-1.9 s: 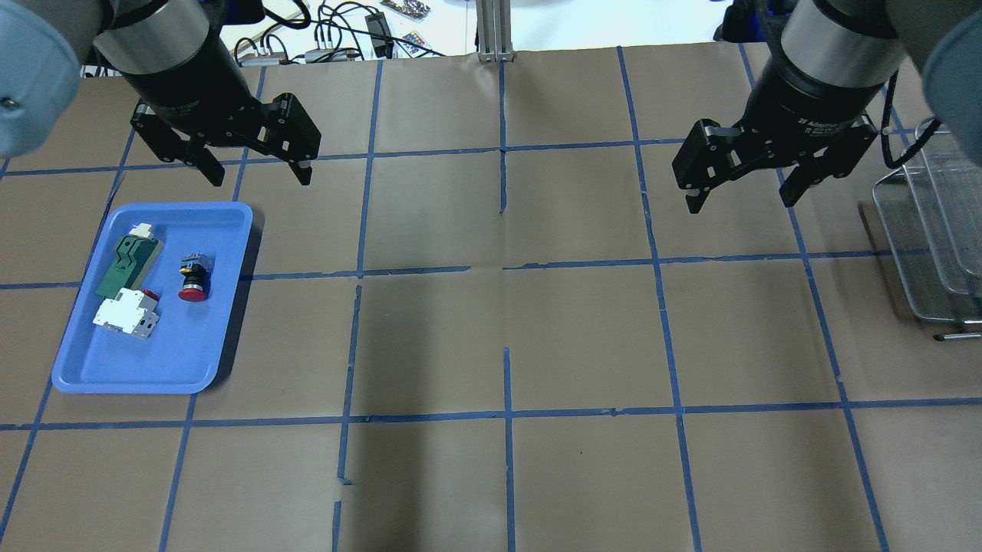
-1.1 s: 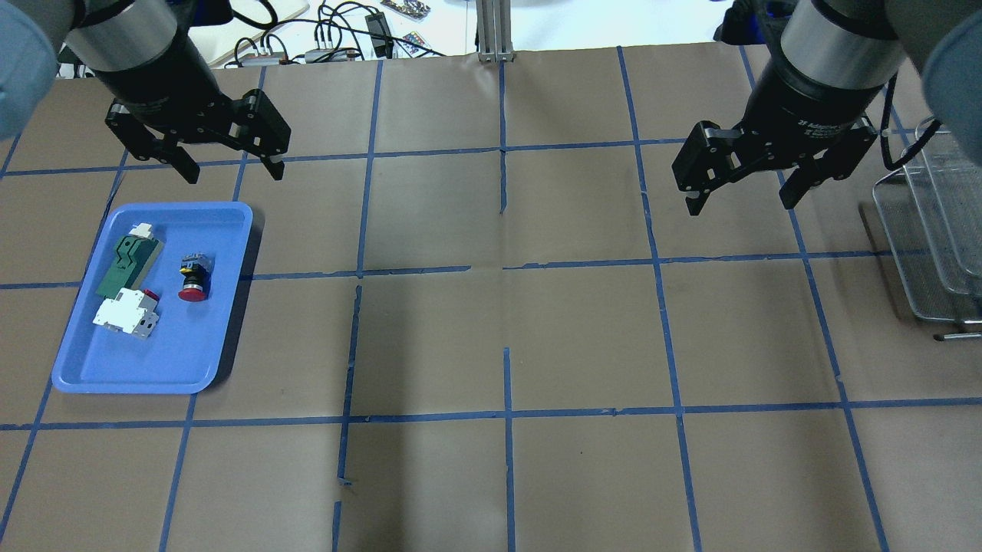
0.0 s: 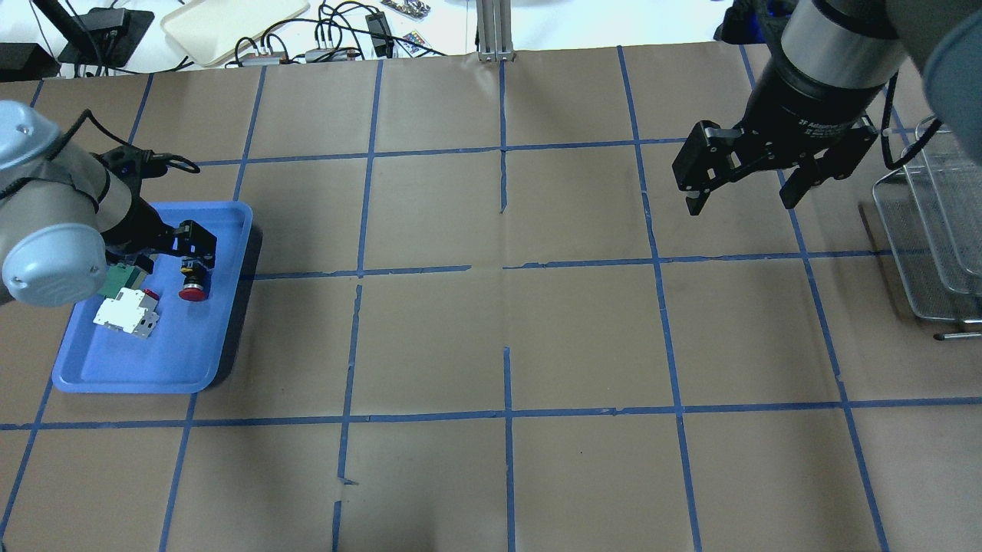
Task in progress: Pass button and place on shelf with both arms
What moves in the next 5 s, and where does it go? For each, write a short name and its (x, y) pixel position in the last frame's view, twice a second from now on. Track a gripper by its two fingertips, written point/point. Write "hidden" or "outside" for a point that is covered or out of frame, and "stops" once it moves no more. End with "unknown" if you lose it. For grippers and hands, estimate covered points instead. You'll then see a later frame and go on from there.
red push button: (193, 278) (193, 278) (193, 278) (193, 278) (193, 278) (193, 278) (194, 274) (203, 256) (243, 229) (359, 197) (466, 169)
robot's left gripper: (153, 268)/(209, 262) (158, 294)/(211, 288) (165, 298)/(216, 292) (170, 300)/(215, 294) (177, 301)/(213, 296) (178, 297)/(211, 292) (185, 296)/(208, 293) (188, 273)/(210, 276) (227, 239)/(244, 253) (347, 203)/(359, 223) (451, 179)/(459, 206)
robot's right gripper: (696, 208)/(783, 203) (695, 209)/(782, 203) (696, 210)/(782, 204) (696, 217)/(782, 211) (697, 239)/(784, 234) (699, 243)/(786, 239) (699, 213)/(784, 211) (717, 181)/(798, 200) (675, 159)/(745, 202) (647, 139)/(698, 206) (651, 116)/(687, 195)

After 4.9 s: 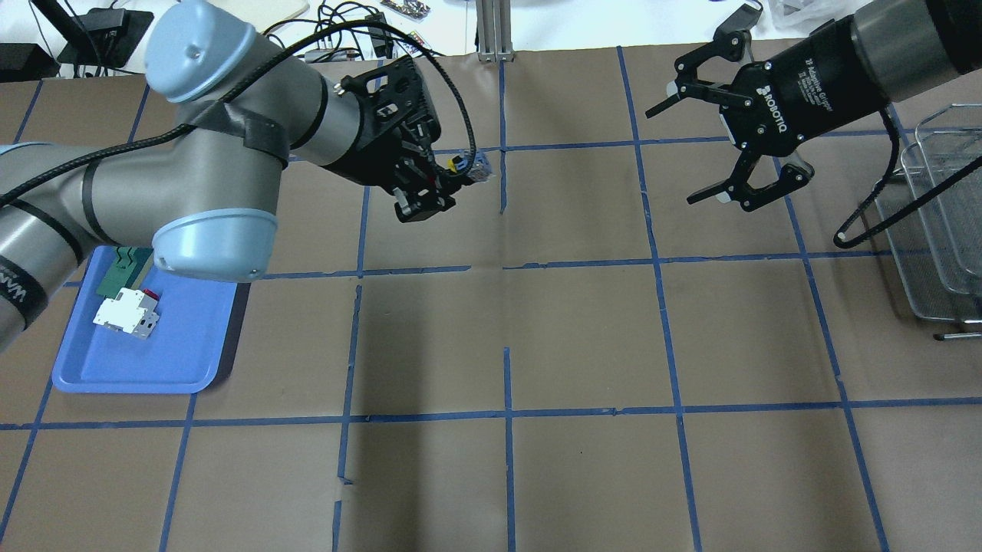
red push button: (459, 169) (522, 170) (570, 165) (585, 154) stops
robot's left gripper: (439, 179)/(448, 205) (516, 184)/(521, 215) (547, 163)/(551, 197) (563, 157)/(567, 191) stops
robot's right gripper: (651, 118)/(688, 196) (648, 99)/(674, 182) (650, 98)/(669, 178) (638, 89)/(654, 171) (629, 98)/(642, 179) (614, 104)/(626, 185) (607, 104)/(619, 185) (603, 110)/(614, 191) (601, 123)/(611, 200) (598, 128)/(607, 197) (594, 137)/(600, 186)

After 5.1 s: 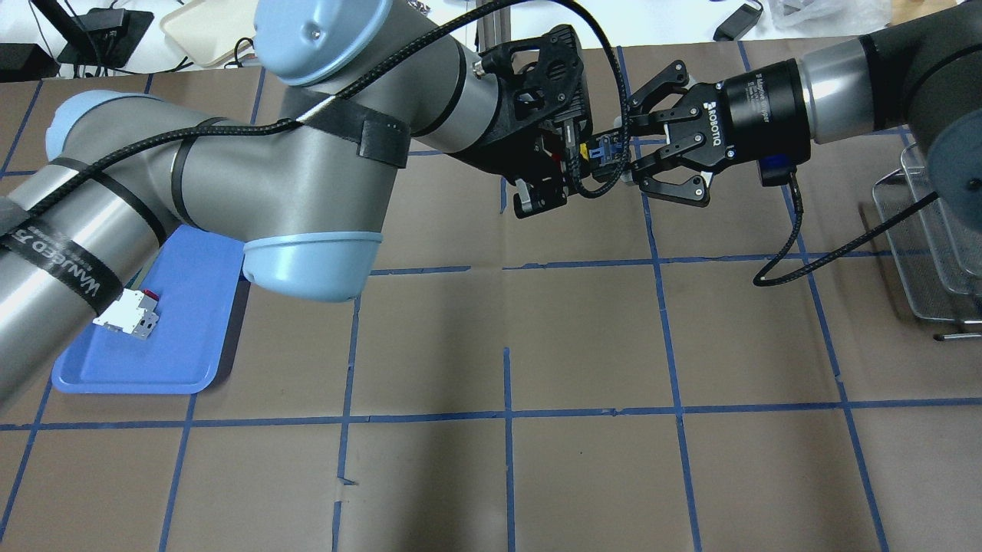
red push button: (591, 150) (589, 150) (604, 154) (697, 167) (761, 175) hidden hidden hidden hidden hidden hidden
robot's left gripper: (568, 155)/(573, 189) (566, 149)/(573, 194) (554, 132)/(567, 207) (499, 147)/(521, 215) (371, 141)/(408, 196) (272, 135)/(324, 179) (231, 158)/(304, 179) (229, 186)/(309, 179) (231, 184)/(312, 167) stops
robot's right gripper: (592, 141)/(597, 180) (591, 144)/(594, 173) (601, 143)/(604, 172) (677, 160)/(689, 186) (832, 171)/(857, 186) (977, 156)/outside outside outside outside outside outside

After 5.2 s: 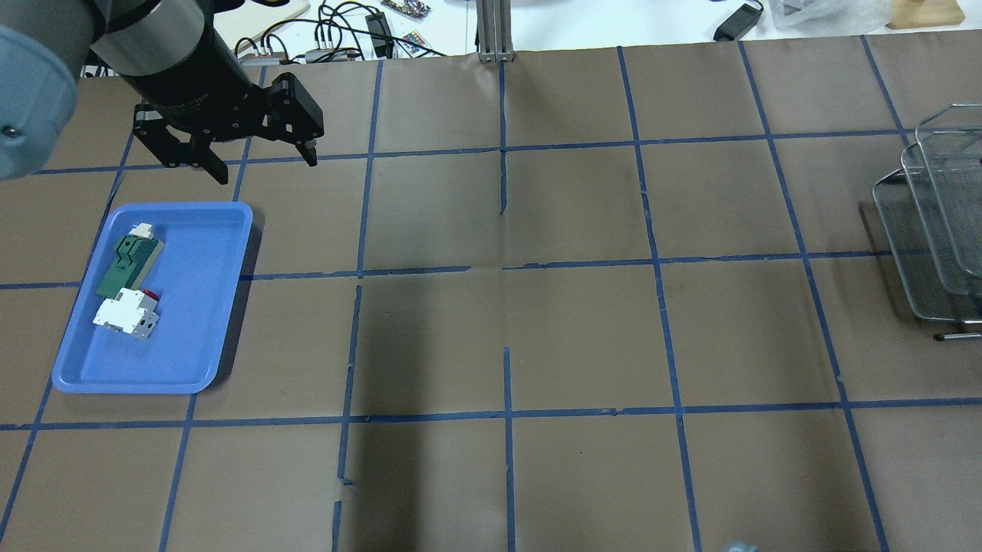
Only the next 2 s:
robot's right gripper: outside (819, 215)/(914, 209) (753, 258)/(848, 255) (724, 245)/(814, 245) (721, 245)/(811, 245)

